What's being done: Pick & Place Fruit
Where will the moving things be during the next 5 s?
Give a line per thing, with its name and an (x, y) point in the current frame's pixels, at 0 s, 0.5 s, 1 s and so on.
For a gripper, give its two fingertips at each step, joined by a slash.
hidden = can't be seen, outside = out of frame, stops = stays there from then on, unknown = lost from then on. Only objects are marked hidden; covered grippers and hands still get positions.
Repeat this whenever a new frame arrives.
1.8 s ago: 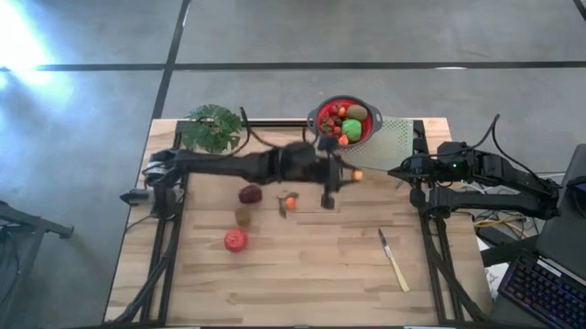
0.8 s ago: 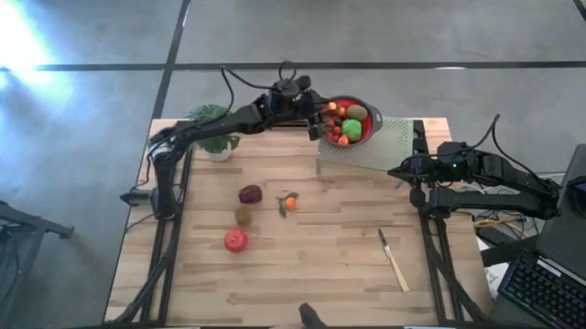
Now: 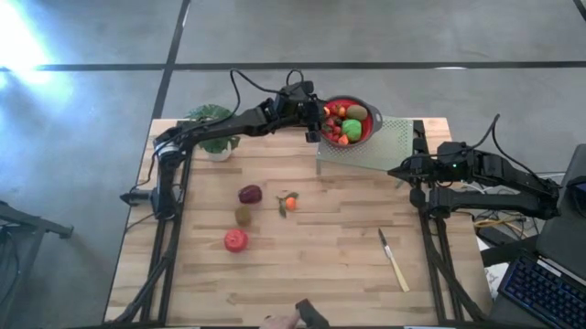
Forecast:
tangerine with leaves: (289, 204) (289, 204) (289, 204) (289, 204) (289, 204) (289, 204) (290, 204) (293, 202) (297, 198) (306, 193) (326, 184)
robot's left gripper: (328, 102)/(330, 115) (336, 121)/(336, 134) (314, 171)/(310, 184) (290, 182)/(286, 194) (280, 187)/(276, 198) (280, 191)/(276, 201) (279, 196)/(277, 202) (280, 198)/(280, 199) (280, 198)/(280, 198) (291, 192)/(291, 192) (310, 187)/(310, 187)

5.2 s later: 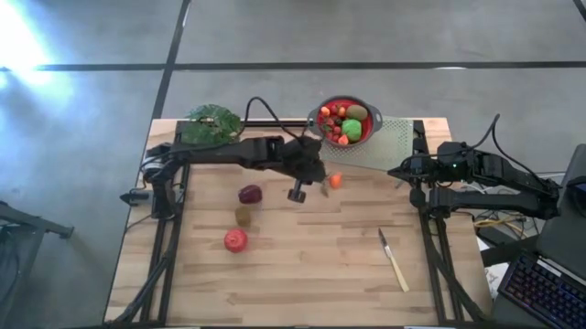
tangerine with leaves: (333, 181) (333, 158) (332, 135) (332, 127) stops
robot's left gripper: (320, 178)/(320, 178) (328, 142)/(328, 142) (320, 124)/(320, 124) (317, 118)/(317, 119) (317, 109)/(315, 114) (303, 116)/(301, 122) (270, 161)/(270, 168) (249, 201)/(249, 216) (235, 220)/(236, 238) (228, 232)/(228, 252) (234, 229)/(235, 249)

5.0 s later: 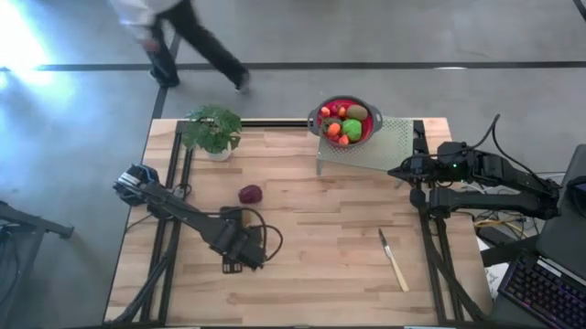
red pomegranate: hidden hidden hidden hidden hidden hidden (231, 256) (252, 261) (293, 251) (317, 231) (325, 214)
robot's left gripper: (234, 229)/(235, 249) (237, 227)/(239, 246) (233, 222)/(238, 247) (233, 225)/(238, 250) (233, 228)/(238, 253) (233, 230)/(238, 252) (231, 240)/(235, 262) (242, 252)/(246, 274) (298, 238)/(299, 262) (321, 204)/(325, 230) (326, 197)/(331, 220)
robot's right gripper: (387, 173)/(387, 173) (387, 173)/(387, 173) (387, 173)/(387, 173) (387, 173)/(387, 173) (387, 173)/(387, 173) (387, 173)/(387, 173) (387, 173)/(387, 173) (387, 173)/(387, 173) (377, 185)/(377, 185) (366, 183)/(366, 182) (369, 179)/(369, 179)

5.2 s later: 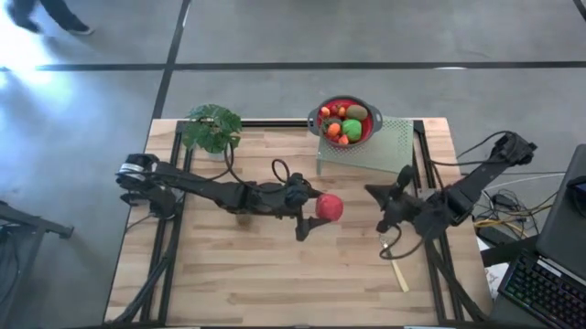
red pomegranate: (329, 207) (329, 209) (329, 208) (331, 207) (333, 207) (335, 207) (335, 208) (335, 210) (334, 211) (333, 216) (332, 221)
robot's left gripper: (326, 196)/(331, 219) (327, 197)/(331, 220) (327, 197)/(331, 220) (329, 194)/(333, 217) (332, 193)/(336, 216) (333, 194)/(336, 218) (333, 194)/(336, 217) (334, 192)/(336, 215) (335, 200)/(335, 222) (336, 211)/(332, 232) (335, 215)/(330, 235)
robot's right gripper: (366, 185)/(366, 185) (359, 188)/(359, 188) (354, 196)/(356, 191) (351, 211)/(359, 192) (347, 221)/(353, 200) (345, 226)/(350, 206) (346, 215)/(359, 188) (342, 223)/(352, 197) (333, 225)/(343, 201) (326, 227)/(334, 207) (326, 226)/(334, 207)

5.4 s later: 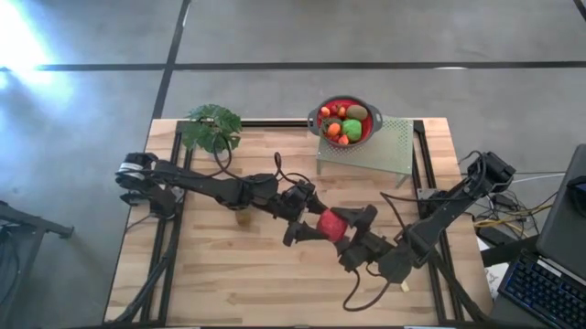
red pomegranate: (331, 225) (331, 225) (331, 225) (332, 222) (333, 224) (334, 226) (338, 223) (345, 201) (351, 159) (356, 129) (350, 110)
robot's left gripper: (335, 214)/(330, 235) (334, 214)/(329, 235) (335, 214)/(329, 235) (334, 206)/(334, 228) (336, 209)/(331, 234) (336, 218)/(328, 247) (330, 207)/(326, 236) (315, 198)/(311, 228) stops
robot's right gripper: (325, 228)/(333, 208) (324, 229)/(332, 209) (325, 228)/(332, 210) (325, 226)/(333, 208) (326, 227)/(333, 209) (325, 229)/(332, 210) (330, 224)/(339, 207) (335, 206)/(345, 186) (341, 166)/(351, 142) (348, 139)/(358, 117) (343, 118)/(353, 98)

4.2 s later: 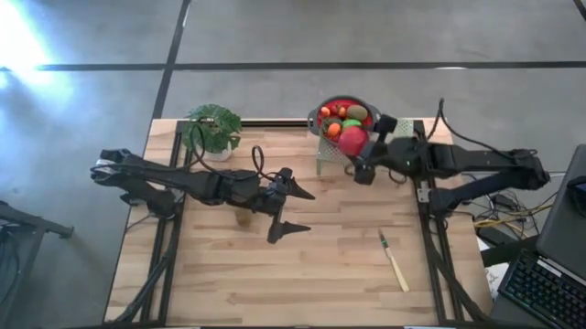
red pomegranate: (353, 142) (355, 121) (347, 102) stops
robot's left gripper: (315, 198)/(311, 228) (315, 198)/(311, 228) (315, 198)/(312, 227) (315, 198)/(312, 227) (315, 198)/(312, 227) (315, 198)/(312, 227) (315, 198)/(312, 227) (315, 197)/(312, 227) (314, 200)/(310, 229) (279, 204)/(282, 230) (242, 206)/(250, 229)
robot's right gripper: (345, 152)/(355, 128) (348, 132)/(358, 110) (342, 113)/(353, 94) (338, 112)/(348, 94) (339, 114)/(349, 94) (342, 113)/(352, 92) (347, 115)/(357, 94) (360, 130)/(369, 109) (365, 158)/(368, 136) (366, 182)/(368, 159) (361, 194)/(361, 169)

